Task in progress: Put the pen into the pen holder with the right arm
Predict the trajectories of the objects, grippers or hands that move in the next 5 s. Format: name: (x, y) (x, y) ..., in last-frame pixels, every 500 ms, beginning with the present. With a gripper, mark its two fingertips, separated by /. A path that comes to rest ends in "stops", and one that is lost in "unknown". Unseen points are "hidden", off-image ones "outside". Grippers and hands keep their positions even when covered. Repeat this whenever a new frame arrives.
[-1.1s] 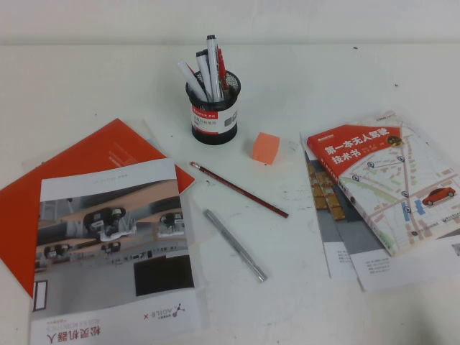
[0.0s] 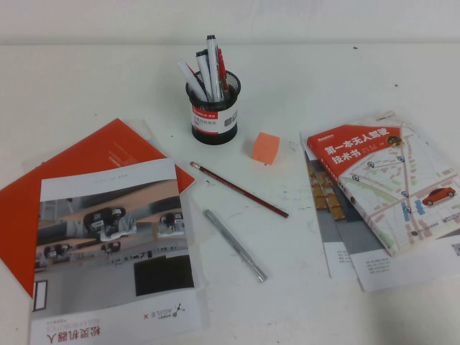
silver pen: (236, 245) (236, 245) (236, 245) (236, 245) (236, 245) (236, 245) (236, 239) (229, 192) (206, 88) (214, 54) (208, 86)
robot's right gripper: outside outside (439, 212)/(439, 212) (338, 244)/(338, 244) (265, 240)/(271, 234) (221, 242)/(235, 227) (222, 237)/(230, 229) (202, 176)/(206, 173) (205, 55)/(210, 54) (211, 34)/(216, 33) (214, 48)/(226, 45)

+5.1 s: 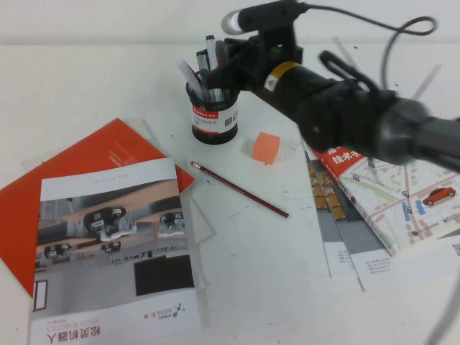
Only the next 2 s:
robot's right gripper: (221, 46)/(225, 45) (331, 100)/(331, 100) outside outside outside

